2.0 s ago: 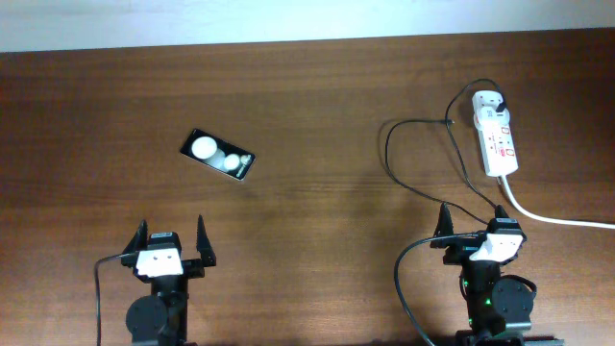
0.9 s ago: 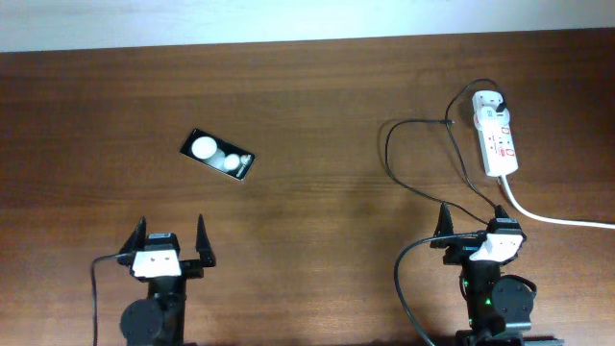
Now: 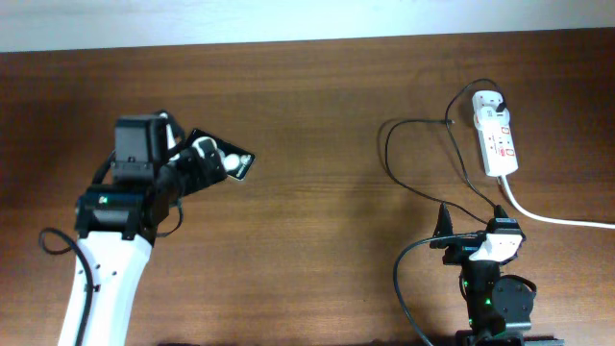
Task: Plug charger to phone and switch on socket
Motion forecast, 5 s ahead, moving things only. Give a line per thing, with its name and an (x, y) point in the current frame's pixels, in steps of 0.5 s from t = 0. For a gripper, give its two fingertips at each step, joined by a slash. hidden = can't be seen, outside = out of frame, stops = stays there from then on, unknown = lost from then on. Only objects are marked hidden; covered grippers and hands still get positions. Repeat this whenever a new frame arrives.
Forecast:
black smartphone: (217, 155) (217, 155) (217, 155) (217, 155) (218, 155) (208, 166) (157, 218) (252, 193) (283, 182) (287, 180) (291, 179)
robot's left gripper: (167, 179)/(214, 160) (192, 153)/(229, 126) (203, 158)/(228, 125) (206, 172)/(229, 140) (209, 170)/(225, 146) (197, 157)/(219, 132) (125, 221)/(159, 186) (249, 194)/(264, 172) (285, 204)/(286, 176) (280, 184)/(282, 157) (285, 190)/(289, 161)
robot's right gripper: (444, 205)/(495, 207) (444, 205)/(495, 207) (444, 205)/(495, 207) (444, 205)/(495, 207) (444, 205)/(495, 207) (444, 205)/(495, 207) (444, 205)/(495, 207) (444, 205)/(495, 207) (444, 205)/(495, 207) (397, 227)/(415, 222) (303, 222)/(343, 199)

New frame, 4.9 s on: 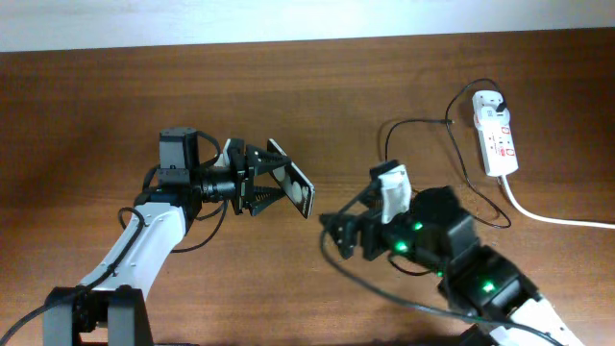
black smartphone: (291, 179) (292, 180) (291, 179) (306, 174) (331, 166) (321, 174) (307, 182) (305, 182) (277, 178) (266, 201) (267, 208)
robot's left gripper: (286, 190)/(289, 162) (287, 191)/(290, 162) (287, 191)/(290, 163) (286, 176)/(287, 144) (209, 225)/(239, 207) (259, 188)/(265, 152) (284, 186)/(287, 163) (299, 180)/(301, 171) (291, 171)/(291, 169) (264, 197)/(264, 196) (266, 204)/(267, 203)
robot's right gripper: (323, 217)/(360, 197) (280, 200)/(313, 184) (294, 189)/(299, 187) (305, 177)/(305, 177) (355, 178)/(355, 178) (326, 188)/(326, 189) (311, 191)/(311, 191) (312, 188)/(312, 188) (313, 188)/(314, 204) (348, 242)/(376, 278) (387, 267)/(409, 291)

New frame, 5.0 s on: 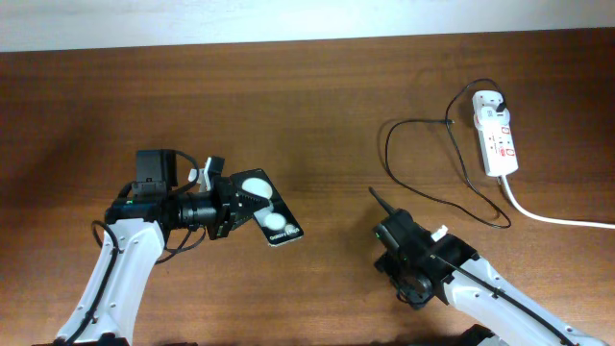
black smartphone: (267, 208) (267, 208) (267, 208) (267, 208) (267, 208) (267, 208) (270, 172) (295, 163) (301, 161) stops
black charger cable: (448, 158) (448, 158) (448, 158) (440, 167) (439, 166) (440, 167) (456, 184) (430, 200) (423, 205) stops
robot's left gripper: (266, 204)/(267, 203) (266, 204)/(267, 203) (267, 204)/(267, 204) (266, 204)/(267, 204) (266, 204)/(266, 204) (266, 204)/(266, 204) (269, 177)/(269, 177) (302, 160)/(302, 160) stops
robot's right gripper: (387, 267)/(409, 291) (423, 186)/(451, 212) (409, 101)/(432, 124) (382, 135)/(387, 137) (369, 137)/(393, 141) (368, 140)/(371, 140) (404, 177)/(404, 177) (325, 235)/(325, 235) (325, 234)/(325, 234) (324, 232)/(325, 232) (317, 226)/(318, 226)

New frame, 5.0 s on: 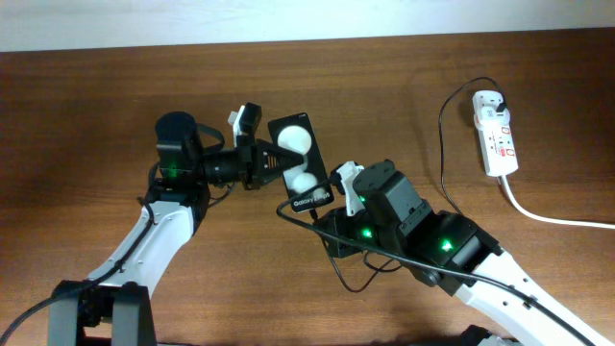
black smartphone: (301, 162) (301, 161) (300, 160) (300, 160) (300, 160) (300, 160) (299, 160) (296, 158) (292, 155) (305, 158) (325, 161)
robot's left gripper: (301, 159)/(301, 159) (301, 158)/(301, 158) (301, 158)/(301, 158) (303, 158)/(303, 157) (301, 157)/(301, 157) (301, 157)/(301, 157) (300, 158)/(300, 158) (300, 158)/(300, 158) (295, 155)/(295, 155) (296, 154)/(296, 154) (323, 149)/(324, 149)
robot's right gripper: (317, 226)/(318, 226) (324, 231)/(324, 231) (324, 231)/(324, 230) (322, 234)/(322, 234) (321, 231)/(321, 231) (322, 232)/(322, 232) (320, 230)/(320, 230) (320, 229)/(320, 229) (314, 221)/(314, 221) (308, 209)/(315, 207) (393, 246)/(421, 238)

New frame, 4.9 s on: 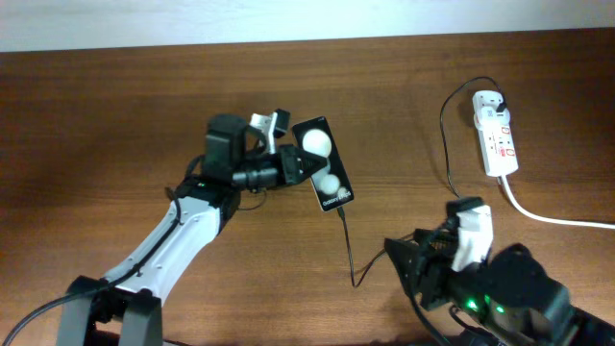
black smartphone: (323, 163) (335, 151) (341, 156) stops
robot's left gripper: (323, 157)/(324, 157) (337, 148)/(337, 148) (334, 151)/(348, 148) (322, 152)/(353, 144) (193, 119)/(244, 112) (133, 290)/(196, 285) outside outside stops
robot's right gripper: (384, 241)/(411, 232) (391, 249)/(425, 239) (392, 254)/(430, 243) (387, 256)/(435, 243) (380, 248)/(430, 237) (355, 238)/(375, 234) (481, 201)/(481, 201) (522, 139)/(522, 140) (510, 128)/(510, 129) (503, 131)/(503, 131) (518, 123)/(518, 123)

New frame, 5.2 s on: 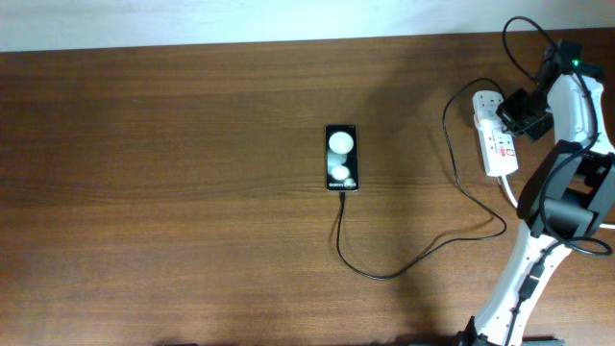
robot's left gripper: outside outside (118, 223)/(175, 213) (159, 223)/(207, 217) stops
robot's right gripper: (504, 130)/(504, 130) (554, 100)/(554, 100) outside outside outside outside outside outside (493, 205)/(534, 212) (463, 196)/(499, 208) (443, 206)/(493, 207)

